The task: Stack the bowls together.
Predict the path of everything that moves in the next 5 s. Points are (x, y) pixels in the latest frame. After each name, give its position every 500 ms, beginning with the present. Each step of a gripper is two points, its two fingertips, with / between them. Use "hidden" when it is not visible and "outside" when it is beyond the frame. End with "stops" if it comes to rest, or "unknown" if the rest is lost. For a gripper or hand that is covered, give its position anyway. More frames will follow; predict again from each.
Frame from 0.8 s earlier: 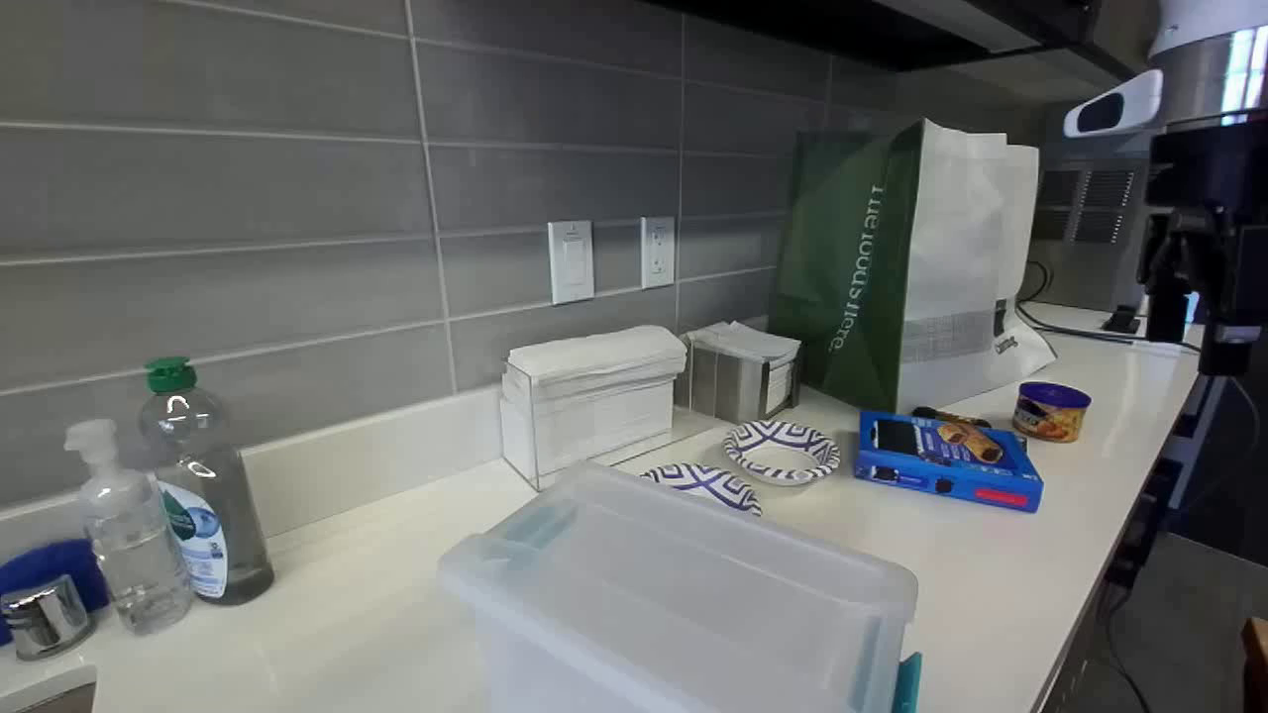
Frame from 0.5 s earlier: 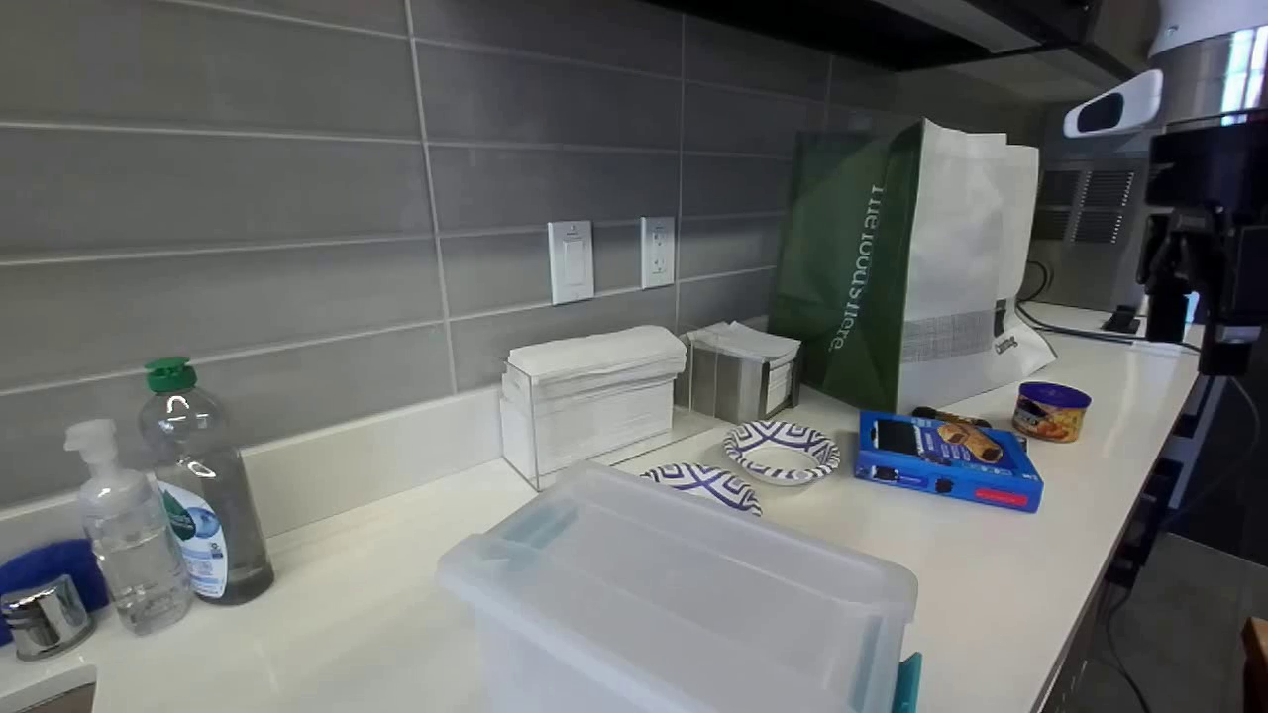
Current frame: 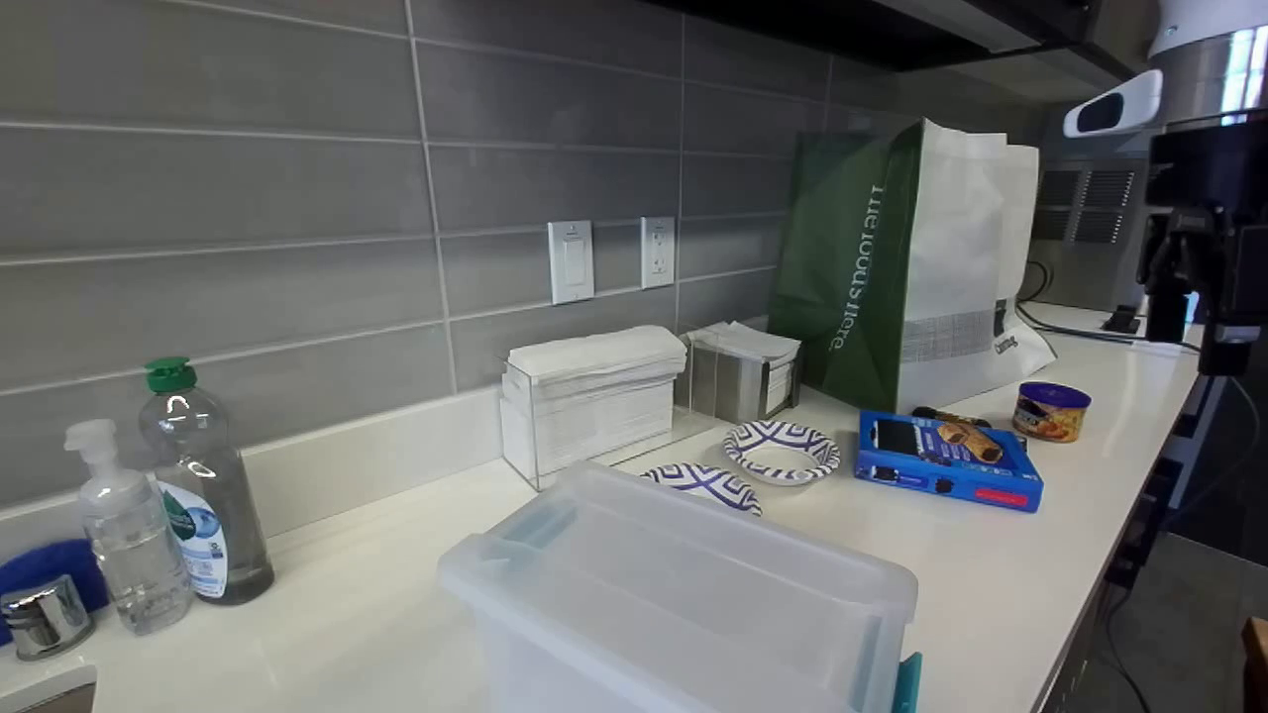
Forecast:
gripper: (1162, 344)/(1216, 376) (1162, 344)/(1216, 376) (1023, 360)/(1023, 386) (911, 376)/(896, 399) (871, 352)/(853, 367) (862, 357)/(844, 368) (846, 363)/(823, 358) (829, 384)/(803, 379) (811, 416)/(786, 420) (811, 448)/(793, 452) (810, 451)/(798, 453)

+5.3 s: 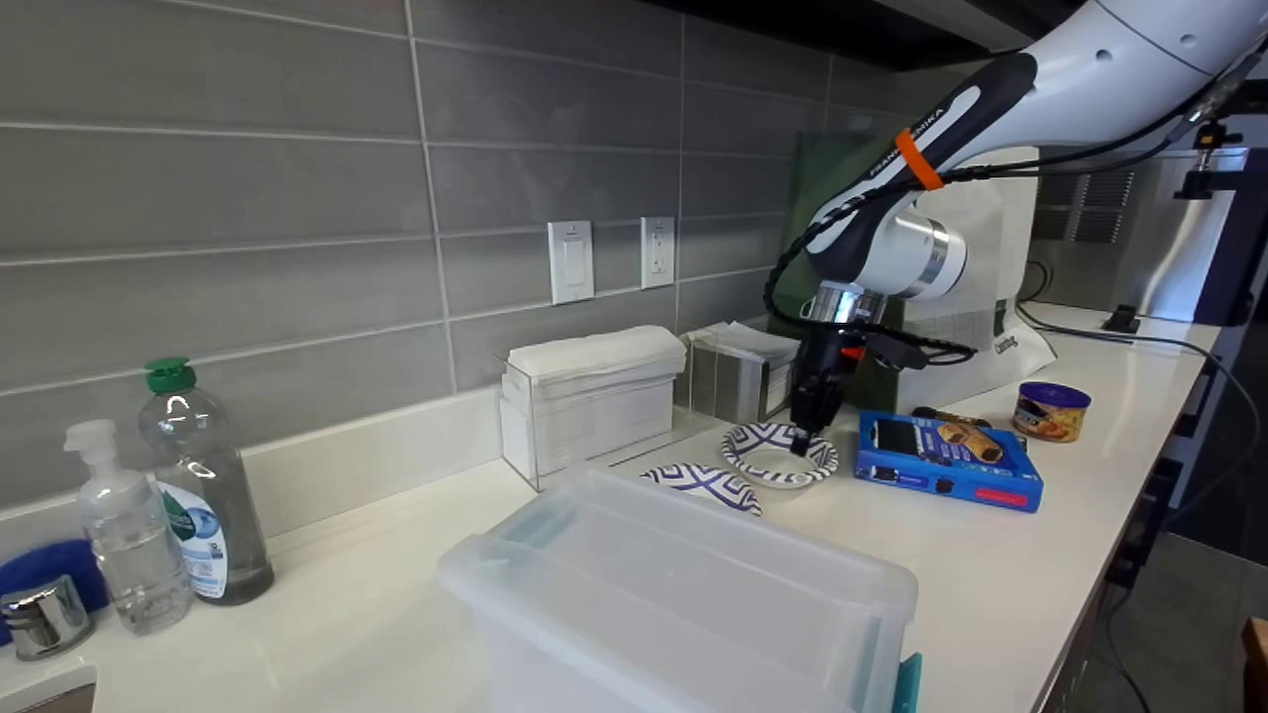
blue-patterned paper bowl: (779, 458) (777, 459) (776, 430) (762, 443) (741, 472) (713, 473) (708, 472) (706, 496) stops
gripper: (805, 454)/(799, 455) (796, 455)/(795, 455) (793, 422)/(791, 422) (795, 432)/(794, 432) (760, 476)/(758, 476) (737, 475)/(735, 475) (735, 468)/(732, 468) (744, 472)/(726, 471) (794, 432)/(771, 444) (859, 343)/(847, 356) (904, 273)/(896, 279)

